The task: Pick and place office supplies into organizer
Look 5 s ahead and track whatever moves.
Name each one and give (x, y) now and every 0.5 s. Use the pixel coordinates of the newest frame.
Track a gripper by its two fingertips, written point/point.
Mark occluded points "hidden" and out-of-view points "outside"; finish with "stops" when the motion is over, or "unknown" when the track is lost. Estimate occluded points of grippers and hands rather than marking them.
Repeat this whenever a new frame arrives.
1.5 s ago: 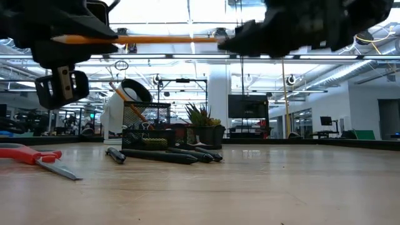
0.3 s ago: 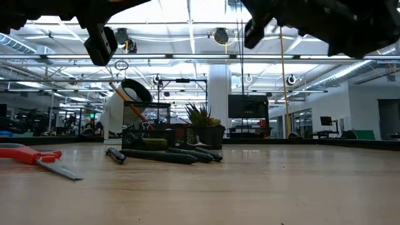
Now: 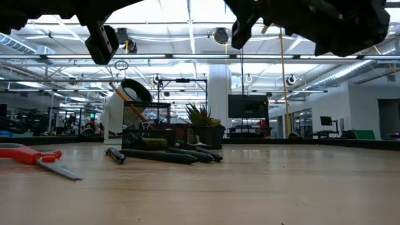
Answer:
orange pencil: hidden hidden (164, 0) (158, 2) (151, 14) (159, 55) (166, 68) (174, 80) (167, 103) (162, 109) (162, 109)
robot's left gripper: outside outside outside (153, 11)/outside (141, 24)/outside (124, 14)/outside (121, 10)/outside (121, 9)/outside (121, 10)/outside (120, 17)/outside (119, 23)/(117, 0)
robot's right gripper: outside outside outside outside outside (191, 34)/(191, 35) (180, 34)/(181, 34) (187, 51)/(187, 51) (175, 74)/(176, 75) (162, 52)/(164, 58) (190, 87)/(190, 91)

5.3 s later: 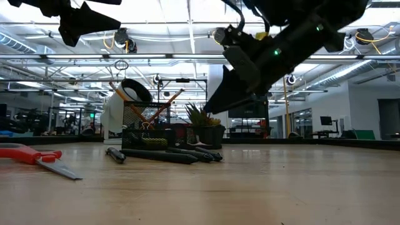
black pen: (209, 154) (209, 154) (209, 154) (209, 154) (208, 154) (206, 153) (203, 140) (199, 109) (196, 77) (181, 21) (175, 17)
robot's left gripper: (122, 25)/(120, 3) (121, 27)/(120, 4) (122, 26)/(119, 3) (121, 24)/outside (121, 24)/outside (121, 24)/outside (121, 24)/outside (127, 14)/outside (136, 5)/outside (148, 9)/outside (152, 13)/outside
robot's right gripper: (206, 110)/(212, 112) (203, 38)/(202, 52) (207, 72)/(214, 73) (209, 141)/(216, 141) (205, 145)/(212, 145) (215, 168)/(222, 167) (221, 172)/(222, 171) (215, 144)/(216, 143) (208, 79)/(210, 79) (190, 27)/(192, 28) (183, 17)/(185, 19)

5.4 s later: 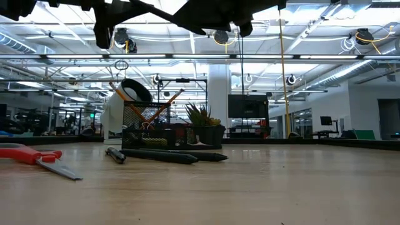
black pen: (169, 18) (169, 13) (169, 15) (169, 21) (167, 32) (156, 55) (149, 66) (149, 104) (150, 118) (150, 124) (150, 124)
robot's left gripper: (153, 5)/outside outside outside (155, 6)/(155, 4) (150, 21)/(150, 19) (147, 46)/(148, 44) (146, 54)/(148, 53) (148, 83)/(150, 82) (147, 89)/(153, 86) (159, 58)/(168, 49) (163, 9)/outside
robot's right gripper: (175, 23)/(177, 24) (174, 16)/(176, 17) (175, 23)/(179, 25) (222, 41)/(228, 35) (246, 30)/(251, 25) (241, 36)/(247, 31) (238, 47)/(243, 42) (238, 48)/(243, 42) (238, 48)/(243, 43) (240, 91)/(244, 88) (233, 104)/(235, 109)

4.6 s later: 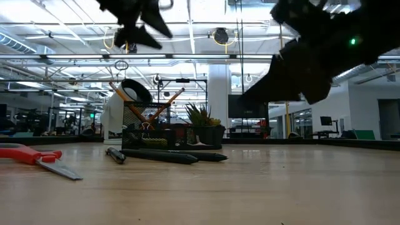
black pen: (185, 155) (185, 155) (183, 155) (181, 155) (174, 154) (197, 108) (216, 33) (219, 10) (216, 12) (215, 10) (216, 5)
black pen: (159, 156) (159, 156) (159, 156) (159, 156) (148, 158) stops
black pen: (116, 155) (116, 155) (116, 155) (116, 155) (104, 156) stops
robot's left gripper: (162, 49)/(170, 39) (160, 7)/outside outside outside (147, 1)/outside outside outside (166, 7)/outside (182, 14)/outside (199, 6)/outside outside
robot's right gripper: (241, 100)/(245, 97) (232, 107)/(235, 111) (212, 158)/(218, 154) (200, 188)/(207, 183) (214, 195)/(215, 194) (206, 118)/(208, 117) (225, 18)/(226, 21) (222, 10)/(222, 13) stops

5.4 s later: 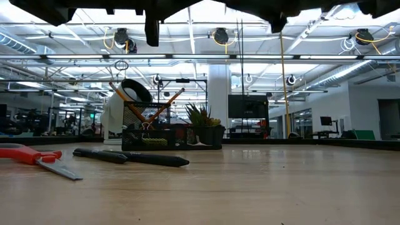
black pen: (217, 0) hidden (195, 22) (152, 64) (149, 94) (147, 118) stops
robot's left gripper: outside outside (179, 13)/(180, 12) (143, 52)/(144, 50) (132, 80)/(132, 79) (137, 90)/(141, 86) (147, 51)/(151, 43) outside outside stops
robot's right gripper: (225, 1)/(225, 5) (252, 0)/(252, 5) (300, 67)/(297, 70) (310, 65)/(306, 70) (309, 63)/(306, 68) (309, 63)/(306, 68) (311, 69)/(307, 75) (242, 86)/(243, 88) (163, 87)/(168, 89) (165, 111)/(176, 111) (157, 162)/(175, 152)

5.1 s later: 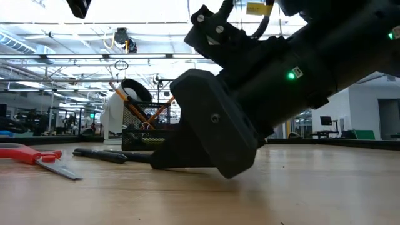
black pen: (146, 158) (142, 158) (150, 144) (188, 109) (203, 43) (205, 26) (202, 22) (196, 18) (193, 17) (190, 17) (185, 17)
black pen: (101, 156) (89, 157) (71, 159) stops
robot's left gripper: outside outside outside outside (132, 9)/outside (152, 24)/outside (167, 16)/outside (168, 9)/outside (168, 5)/outside (168, 5)/outside (168, 6)/(168, 2)
robot's right gripper: (156, 163)/(175, 154) (167, 179)/(178, 174) (174, 177)/(176, 175) (193, 110)/(195, 109) (214, 32)/(216, 33) (219, 27)/(221, 29) (211, 29)/(212, 30) (200, 21)/(202, 23) (200, 20)/(201, 22) (200, 23)/(203, 26) (215, 59)/(217, 60)

